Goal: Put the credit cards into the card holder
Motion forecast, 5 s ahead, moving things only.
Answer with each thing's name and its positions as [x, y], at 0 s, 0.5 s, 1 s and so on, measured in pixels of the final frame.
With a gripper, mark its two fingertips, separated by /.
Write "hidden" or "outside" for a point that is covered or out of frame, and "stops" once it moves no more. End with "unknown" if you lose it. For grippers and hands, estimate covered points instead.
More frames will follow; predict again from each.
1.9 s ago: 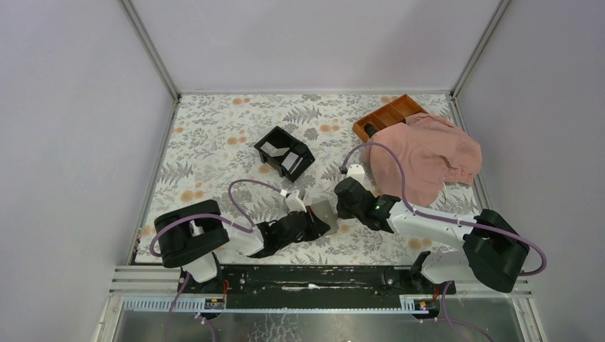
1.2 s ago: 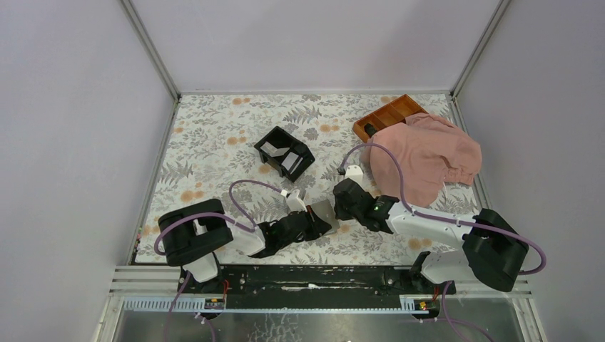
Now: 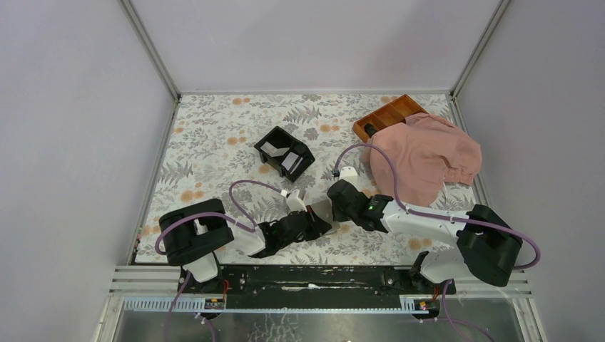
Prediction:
robot's left gripper: [330, 224]/[330, 224] [330, 224]/[330, 224] [327, 224]/[329, 224] [324, 222]/[329, 221] [313, 214]/[319, 213] [299, 222]/[305, 221] [304, 219]/[312, 218] [308, 219]/[315, 219] stops
robot's right gripper: [333, 210]/[338, 209] [335, 211]/[336, 210] [334, 210]/[334, 210] [333, 209]/[333, 209] [333, 210]/[333, 210] [331, 208]/[331, 208] [329, 209]/[329, 209] [327, 209]/[327, 209] stops

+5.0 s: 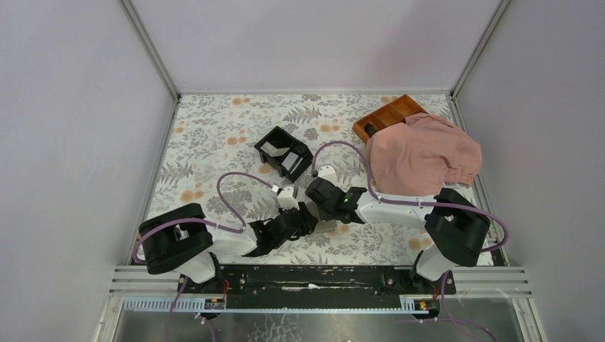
gray card holder: [321, 216] [321, 216] [321, 216] [321, 216] [323, 217] [324, 219] [326, 220] [333, 218] [334, 216] [335, 216] [337, 213]
robot's left gripper: [310, 219]/[316, 219] [310, 219]/[317, 219] [310, 219]/[317, 219] [310, 219]/[317, 219] [311, 219]/[317, 219] [312, 219]/[319, 218] [315, 218]/[321, 218] [318, 218]/[324, 218] [318, 218]/[325, 218] [330, 194]/[335, 194] [347, 202]/[347, 202]
robot's right gripper: [324, 211]/[324, 211] [324, 211]/[324, 211] [323, 210]/[323, 210] [322, 210]/[322, 210] [324, 211]/[324, 211] [325, 214]/[325, 214] [328, 217]/[328, 217] [335, 214]/[335, 214] [333, 211]/[333, 211] [332, 211]/[332, 211] [337, 207]/[337, 207]

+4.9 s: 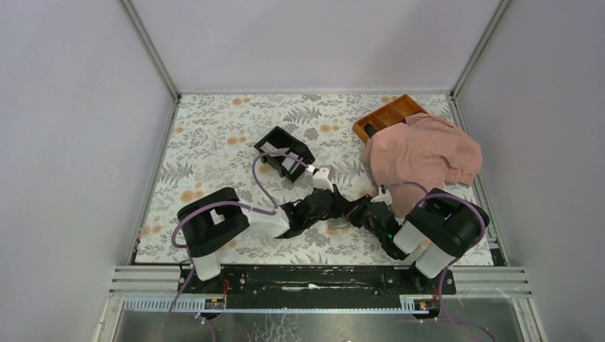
gray card holder: [337, 213] [337, 213] [337, 213] [337, 213] [337, 213] [337, 213] [333, 213] [316, 213] [312, 213] stops
robot's left gripper: [347, 202]/[347, 202] [330, 197]/[334, 197] [319, 206]/[323, 206] [319, 210]/[323, 210] [318, 212]/[322, 212] [320, 212]/[324, 213] [319, 212]/[323, 212] [297, 212]/[302, 212] [278, 209]/[286, 208] [252, 184]/[275, 178] [242, 190]/[264, 182]
robot's right gripper: [337, 207]/[337, 207] [333, 205]/[334, 205] [332, 204]/[334, 204] [333, 205]/[336, 205] [331, 198]/[336, 198] [353, 201]/[357, 201] [350, 206]/[351, 206] [328, 208]/[329, 208] [330, 205]/[337, 205] [344, 181]/[368, 180] [355, 191]/[380, 191]

